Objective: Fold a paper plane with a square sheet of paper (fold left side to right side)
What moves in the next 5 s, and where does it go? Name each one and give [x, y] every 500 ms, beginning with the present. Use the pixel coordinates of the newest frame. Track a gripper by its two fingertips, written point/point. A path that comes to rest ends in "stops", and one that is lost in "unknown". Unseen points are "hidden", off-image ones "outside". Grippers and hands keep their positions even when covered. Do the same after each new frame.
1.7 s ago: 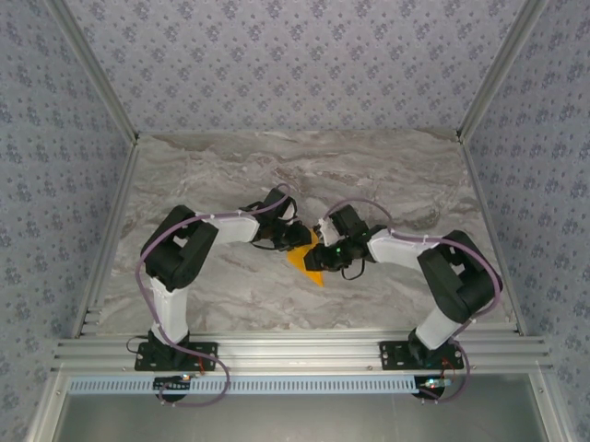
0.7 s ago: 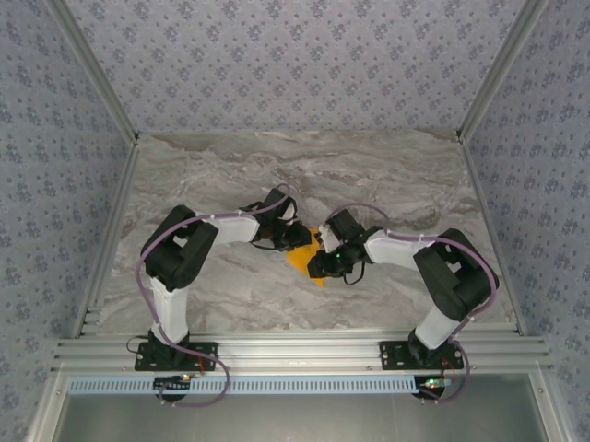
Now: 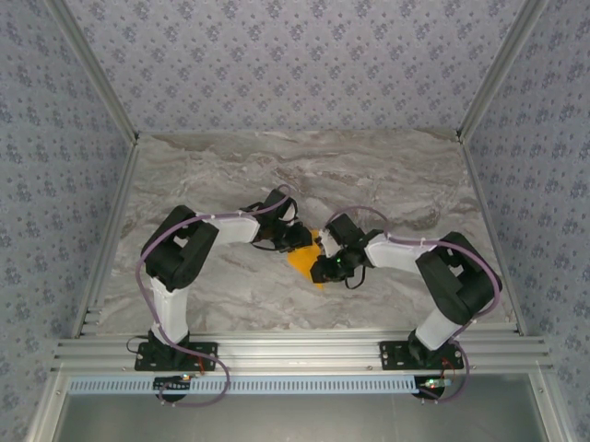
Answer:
robot's left gripper: [306, 247]/[310, 245] [307, 248]/[311, 247] [307, 248]/[311, 247] [307, 248]/[311, 247] [307, 248]/[311, 247] [307, 248]/[311, 247] [307, 248]/[311, 247] [307, 248]/[311, 247] [305, 247]/[309, 246] [314, 261]/[317, 260] [312, 260]/[314, 260]
robot's right gripper: [313, 282]/[318, 281] [317, 287]/[321, 287] [325, 291]/[330, 290] [311, 283]/[315, 283] [316, 288]/[320, 288] [322, 299]/[326, 299] [313, 270]/[316, 271] [316, 276]/[317, 276] stops

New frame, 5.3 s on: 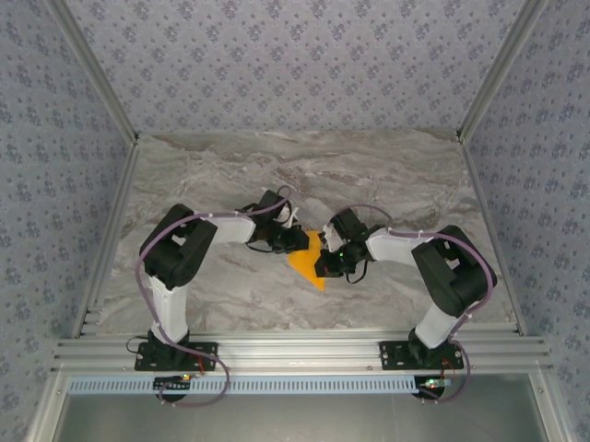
orange paper sheet: [307, 255] [307, 255] [309, 258] [310, 259] [312, 245] [314, 225] [316, 206] [320, 208] [328, 207] [325, 221] [321, 235]
robot's left gripper: [306, 248]/[308, 248] [296, 227]/[298, 227] [273, 209]/[280, 207] [291, 239]/[301, 236] [307, 240]/[313, 237] [311, 209]/[311, 209] [314, 183]/[314, 183] [314, 183]/[317, 181] [251, 196]/[268, 194] [214, 221]/[239, 219] [219, 227]/[246, 233]
robot's right gripper: [317, 277]/[318, 277] [318, 278]/[318, 278] [317, 277]/[322, 277] [328, 252]/[344, 250] [335, 255]/[353, 255] [338, 245]/[350, 252] [325, 231]/[327, 233] [321, 224]/[322, 225] [336, 233]/[338, 232] [334, 239]/[335, 237] [321, 257]/[326, 246]

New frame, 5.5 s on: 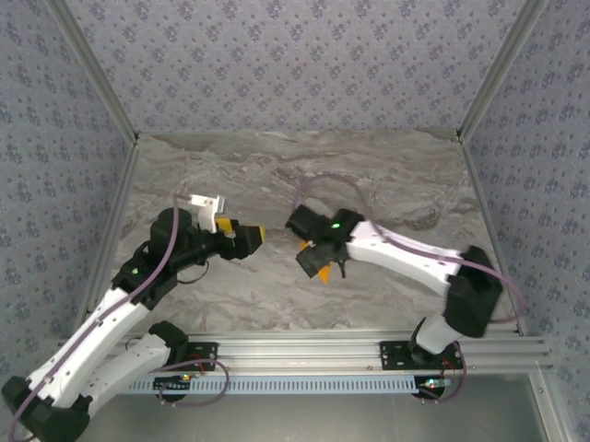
orange paper sheet: [317, 250] [318, 247] [319, 246] [319, 245] [310, 242] [304, 241] [307, 246] [312, 251] [315, 250] [317, 252] [318, 254]
robot's left gripper: [239, 223]/[263, 228] [274, 234]/[297, 235] [289, 241]/[308, 239] [305, 237]/[311, 236] [298, 238]/[298, 238] [293, 232]/[293, 232] [293, 234]/[293, 234] [281, 237]/[292, 238] [294, 267]/[309, 277] [308, 269]/[325, 281] [310, 269]/[325, 279]
robot's right gripper: [312, 263]/[337, 244] [344, 244]/[373, 242] [346, 247]/[368, 251] [344, 249]/[364, 253] [338, 251]/[356, 253] [319, 236]/[324, 235] [313, 241]/[314, 240] [318, 248]/[318, 248] [322, 248]/[322, 248] [323, 252]/[324, 252] [326, 254]/[326, 254]

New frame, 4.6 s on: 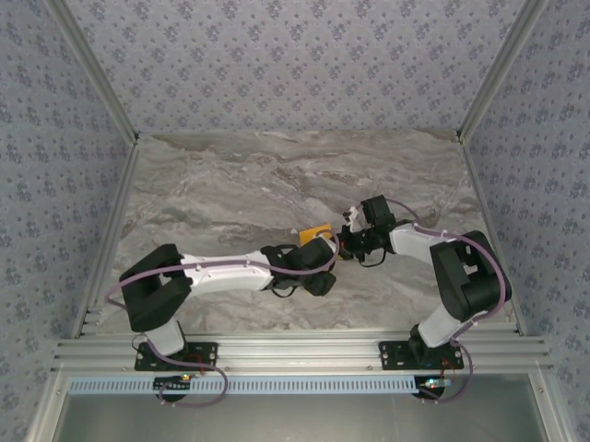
orange paper sheet: [317, 252] [318, 254] [316, 253] [316, 252] [321, 251] [328, 251] [334, 251] [339, 251] [344, 251] [337, 250] [326, 246]
robot's left gripper: [310, 268]/[327, 280] [310, 268]/[325, 278] [304, 274]/[319, 286] [309, 272]/[322, 282] [311, 273]/[318, 279] [316, 274]/[319, 277] [321, 272]/[324, 273] [327, 277]/[329, 277] [332, 274]/[336, 275] [332, 260]/[340, 262] [314, 260]/[326, 264]
robot's right gripper: [323, 252]/[323, 252] [326, 254]/[326, 254] [324, 253]/[324, 253] [322, 251]/[323, 251] [321, 250]/[324, 253] [336, 233]/[348, 242] [347, 251]/[362, 259] [346, 256]/[358, 263] [349, 257]/[355, 261] [341, 252]/[343, 252] [318, 247]/[319, 248]

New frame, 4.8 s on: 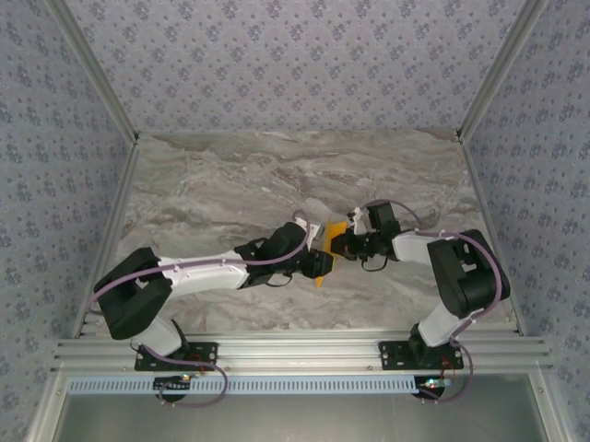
orange paper sheet: [331, 248] [319, 244] [316, 245] [316, 243] [313, 243] [322, 244] [325, 244] [328, 244] stops
robot's left gripper: [322, 259]/[332, 261] [304, 260]/[319, 265] [307, 259]/[321, 266] [309, 263]/[316, 266] [313, 265]/[314, 265] [319, 263]/[319, 263] [321, 264]/[321, 264] [327, 262]/[327, 262] [333, 260]/[333, 260] stops
robot's right gripper: [326, 250]/[327, 251] [312, 247]/[313, 248] [312, 248]/[313, 249] [310, 249]/[311, 249] [309, 248]/[311, 249] [316, 243]/[322, 247] [330, 239]/[337, 244] [343, 246]/[350, 250] [336, 246]/[343, 251] [333, 243]/[340, 248] [331, 242]/[338, 248]

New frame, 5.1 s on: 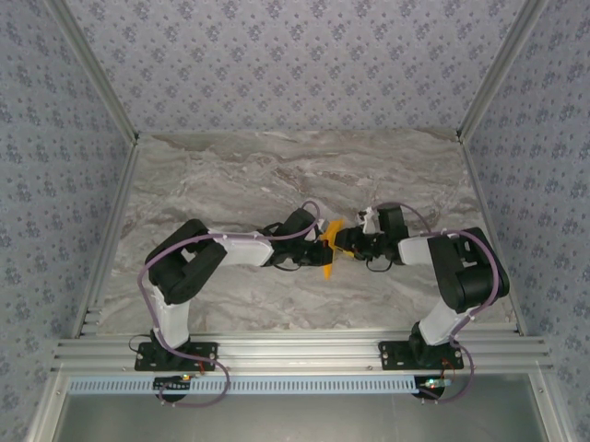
robot's left gripper: [332, 259]/[332, 259] [332, 259]/[332, 259] [331, 260]/[334, 260] [328, 259]/[334, 258] [315, 242]/[325, 240] [321, 240]/[328, 238] [326, 236]/[326, 236] [324, 233]/[324, 233] stops
robot's right gripper: [331, 242]/[338, 248] [331, 243]/[338, 248] [331, 243]/[338, 248] [331, 243]/[338, 248] [331, 243]/[338, 248] [331, 243]/[338, 248] [331, 243]/[339, 248] [335, 225]/[349, 236] [329, 214]/[344, 228] [323, 213]/[338, 226] [320, 214]/[338, 227]

